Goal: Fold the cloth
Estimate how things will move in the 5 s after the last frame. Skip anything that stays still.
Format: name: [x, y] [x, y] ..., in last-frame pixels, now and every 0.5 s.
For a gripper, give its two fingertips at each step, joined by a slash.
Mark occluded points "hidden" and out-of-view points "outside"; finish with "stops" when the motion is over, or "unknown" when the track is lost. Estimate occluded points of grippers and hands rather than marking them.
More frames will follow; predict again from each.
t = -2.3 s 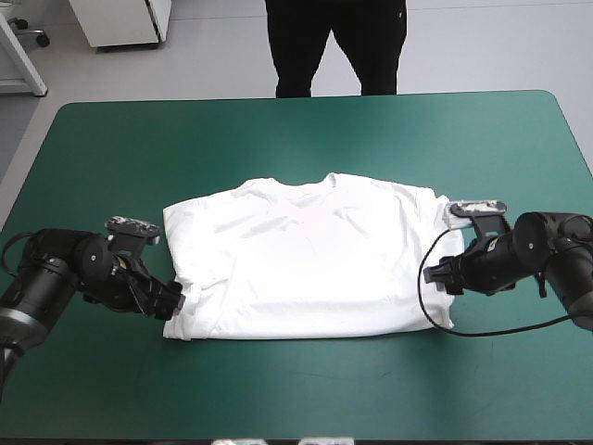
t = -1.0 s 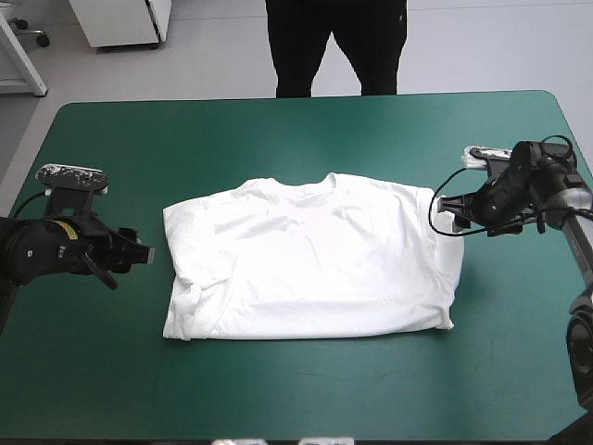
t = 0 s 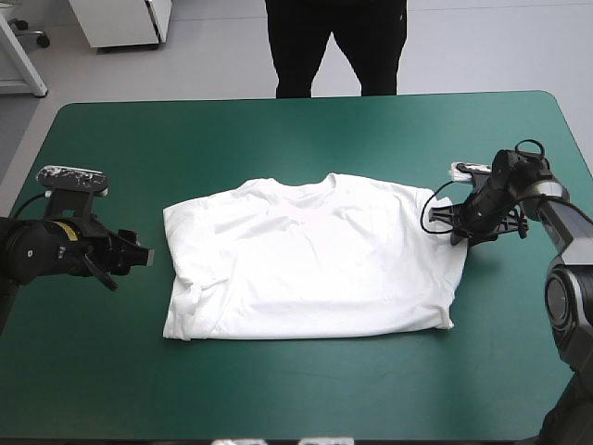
white T-shirt: [313, 261] [313, 261] [304, 261] [301, 261] stops
left gripper: [132, 234]/[124, 269] [132, 235]/[124, 271] [134, 235]/[127, 272] [135, 235]/[128, 272] [143, 250]/[136, 284] [182, 281]/[178, 309] [179, 322]/[175, 338] [176, 331]/[174, 337] [176, 331]/[174, 337] [176, 331]/[174, 337] [177, 322]/[175, 327]
right gripper: [453, 222]/[455, 243] [451, 225]/[452, 230] [379, 227]/[380, 232] [353, 223]/[351, 242] [408, 225]/[413, 254] [434, 250]/[438, 283] [434, 250]/[439, 283] [436, 260]/[441, 292] [429, 288]/[433, 314] [417, 306]/[419, 322] [424, 310]/[426, 316]

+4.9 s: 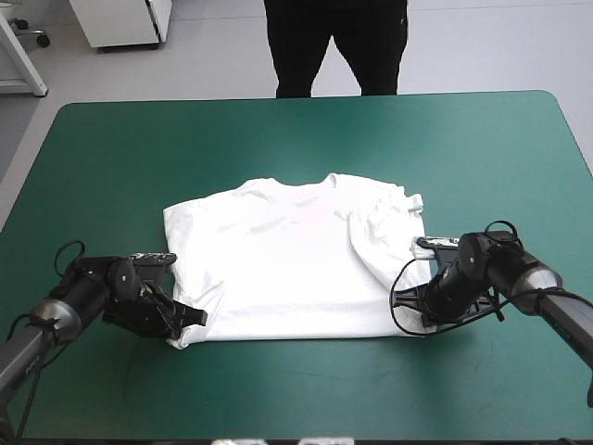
white T-shirt: [300, 261] [300, 236] [300, 215] [300, 212] [300, 210] [300, 210] [300, 210] [300, 210] [300, 210] [298, 208] [295, 206]
left gripper: [176, 331]/[174, 337] [180, 265]/[178, 271] [185, 209]/[183, 214] [199, 193]/[197, 198] [216, 175]/[209, 191] [230, 163]/[220, 183] [276, 196]/[272, 203] [291, 214]/[288, 218] stops
right gripper: [424, 319]/[426, 324] [421, 259]/[423, 264] [417, 206]/[419, 211] [414, 188]/[415, 193] [403, 175]/[404, 192] [410, 159]/[413, 182] [411, 157]/[414, 180] [419, 156]/[418, 177] [414, 177]/[414, 196] [403, 177]/[403, 192] [391, 175]/[392, 185]

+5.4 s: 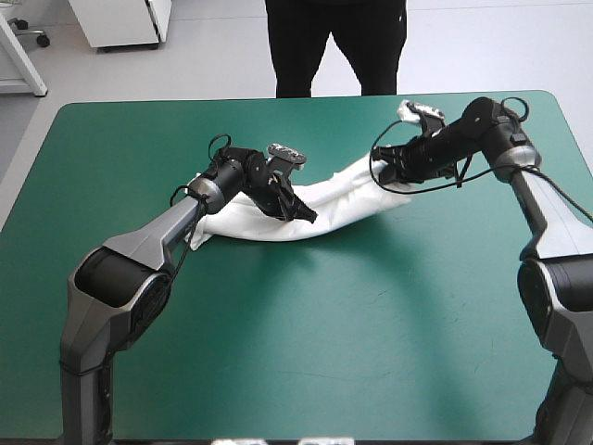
white T-shirt: [293, 204] [278, 193] [278, 193] [263, 192] [245, 200] [235, 204] [233, 205] [233, 202] [257, 199] [318, 201] [421, 220]
left gripper: [292, 215]/[289, 219] [295, 216]/[292, 220] [254, 197]/[250, 201] [194, 222]/[185, 257] [166, 255]/[155, 301] [169, 259]/[157, 305] [170, 259]/[158, 305] [170, 259]/[158, 305] [173, 260]/[161, 304] stops
right gripper: [383, 173]/[384, 180] [337, 153]/[338, 160] [338, 154]/[339, 160] [304, 152]/[305, 158] [244, 174]/[245, 181] [274, 161]/[275, 179] [284, 174]/[284, 195] [284, 184]/[285, 196] [310, 189]/[312, 193] [373, 202]/[375, 207] [481, 228]/[482, 233]

